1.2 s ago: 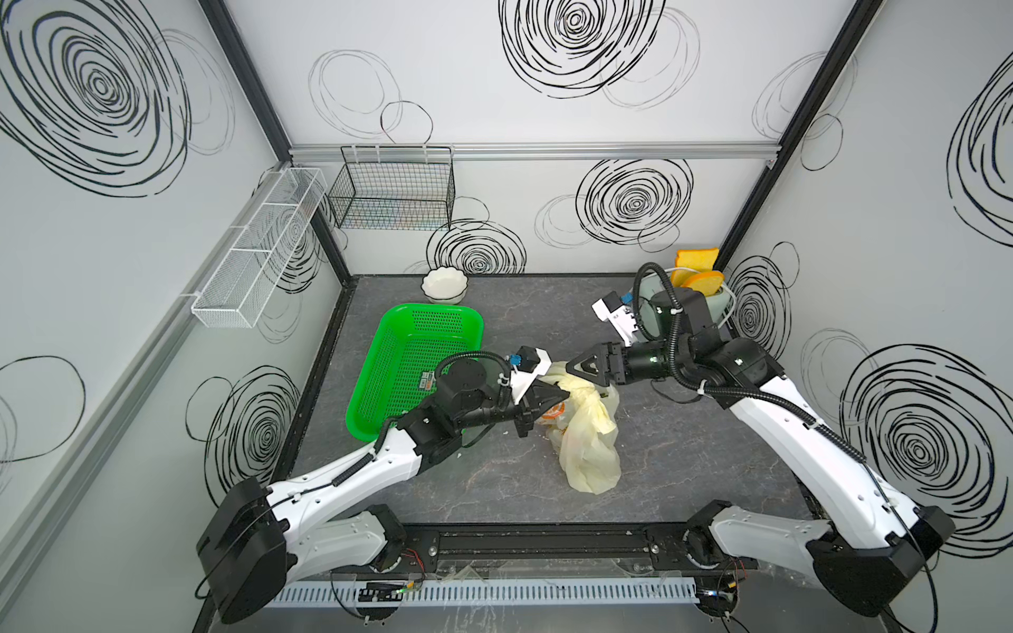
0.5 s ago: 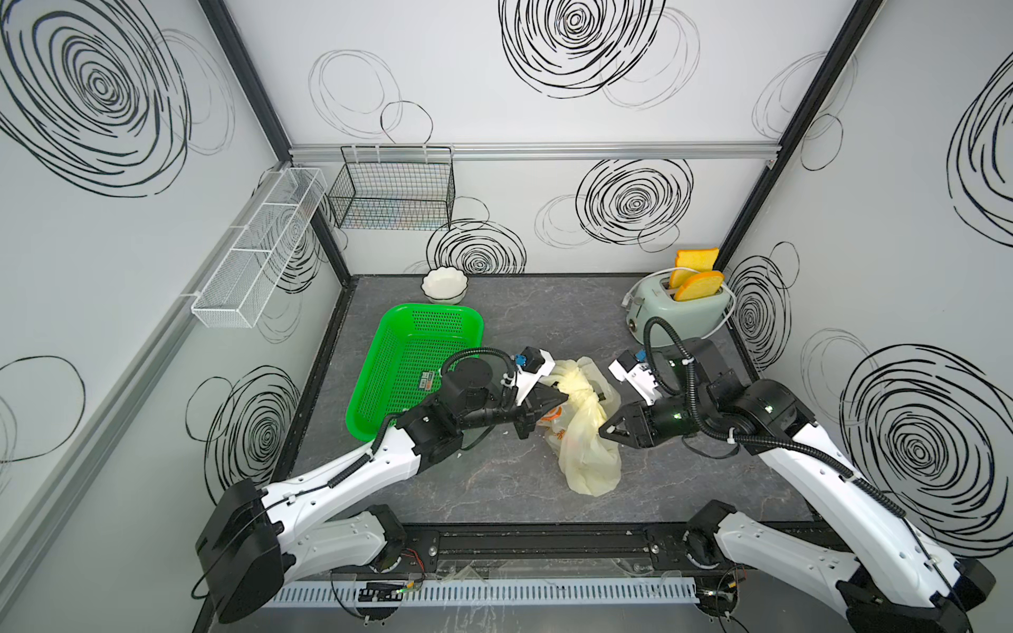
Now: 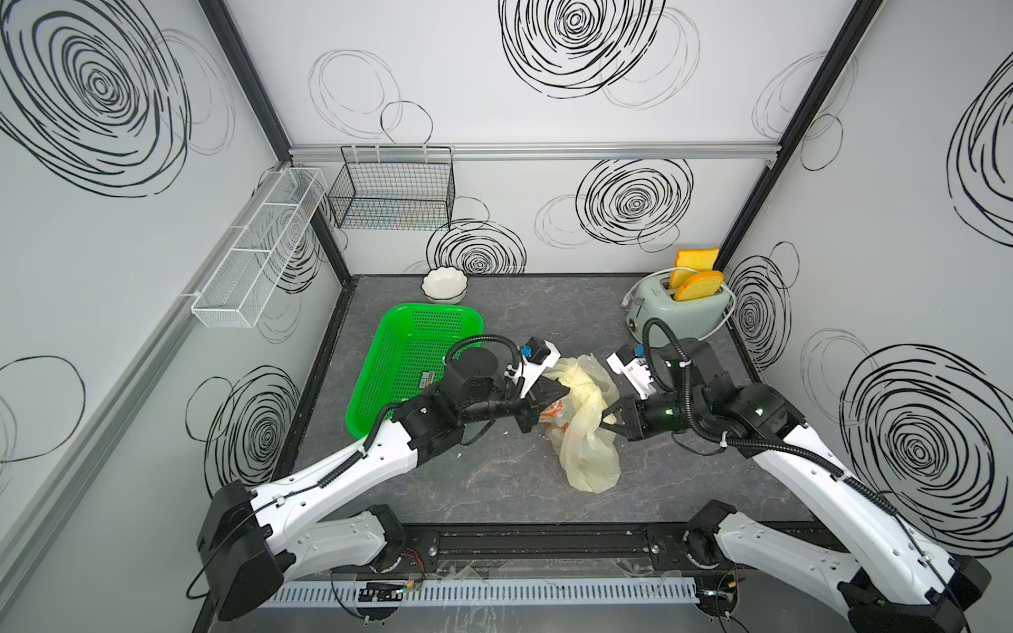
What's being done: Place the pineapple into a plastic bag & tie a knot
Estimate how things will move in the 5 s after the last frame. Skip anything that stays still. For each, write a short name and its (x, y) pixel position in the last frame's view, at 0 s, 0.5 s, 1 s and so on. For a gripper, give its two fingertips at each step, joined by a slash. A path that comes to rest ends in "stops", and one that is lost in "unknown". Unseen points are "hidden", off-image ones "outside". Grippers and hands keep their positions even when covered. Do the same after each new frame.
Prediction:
robot's left gripper: (569, 390)/(569, 391) (559, 382)/(560, 382) (547, 365)/(547, 365) (526, 387)/(526, 387) (522, 391)/(522, 391) (518, 390)/(519, 390) (514, 386)/(534, 403) (431, 349)/(475, 356) (357, 383)/(399, 371) (380, 373)/(420, 369) (397, 367)/(435, 368)
robot's right gripper: (596, 422)/(596, 422) (608, 409)/(609, 409) (621, 404)/(621, 404) (646, 411)/(647, 411) (653, 418)/(654, 419) (650, 418)/(650, 418) (633, 408)/(653, 411) (658, 368)/(701, 381) (682, 382)/(720, 397) (653, 365)/(690, 367) (654, 361)/(692, 363)

